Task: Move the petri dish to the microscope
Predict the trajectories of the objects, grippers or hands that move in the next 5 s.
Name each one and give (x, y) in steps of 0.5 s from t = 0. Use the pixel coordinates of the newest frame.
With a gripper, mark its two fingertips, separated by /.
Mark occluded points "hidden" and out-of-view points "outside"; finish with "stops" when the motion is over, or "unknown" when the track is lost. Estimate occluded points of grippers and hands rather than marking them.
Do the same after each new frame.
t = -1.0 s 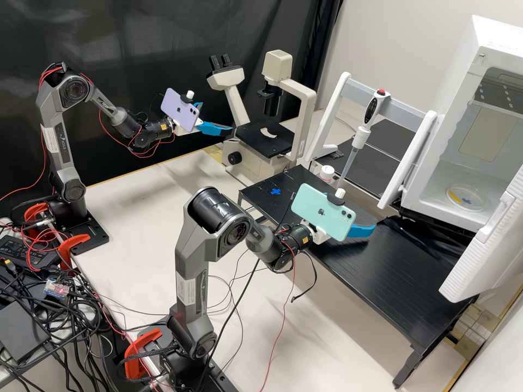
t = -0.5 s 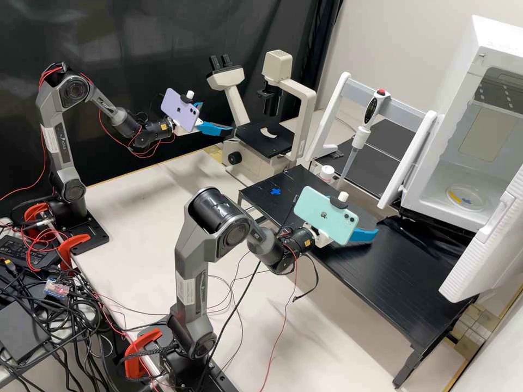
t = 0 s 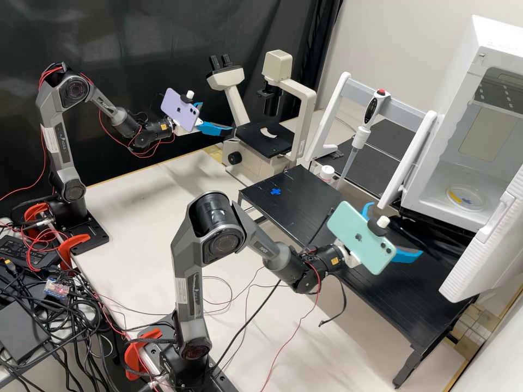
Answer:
clear petri dish: (466, 197) (466, 197) hidden hidden hidden hidden hidden hidden hidden hidden (407, 195)
robot's right gripper: (416, 255)/(373, 209) (471, 239)/(425, 191) (498, 216)/(453, 171) (502, 218)/(455, 180) (491, 217)/(444, 184) (481, 209)/(452, 189) (481, 210)/(452, 189) (483, 211)/(454, 190) (485, 219)/(456, 197) (479, 223)/(448, 199) (442, 214)/(410, 190)

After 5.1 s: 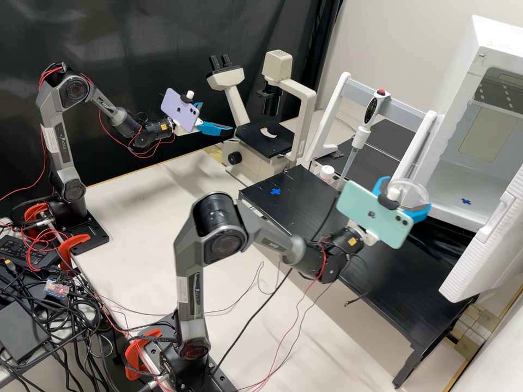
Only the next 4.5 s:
clear petri dish: (407, 195) (308, 149) (257, 130) hidden hidden hidden hidden hidden hidden hidden
robot's right gripper: (426, 208)/(393, 185) (331, 156)/(296, 144) (276, 131)/(243, 126) (279, 135)/(249, 130) (281, 135)/(254, 130) (282, 138)/(256, 132) (277, 140)/(251, 135) (279, 141)/(237, 132) (283, 143)/(241, 134) (291, 145)/(247, 134)

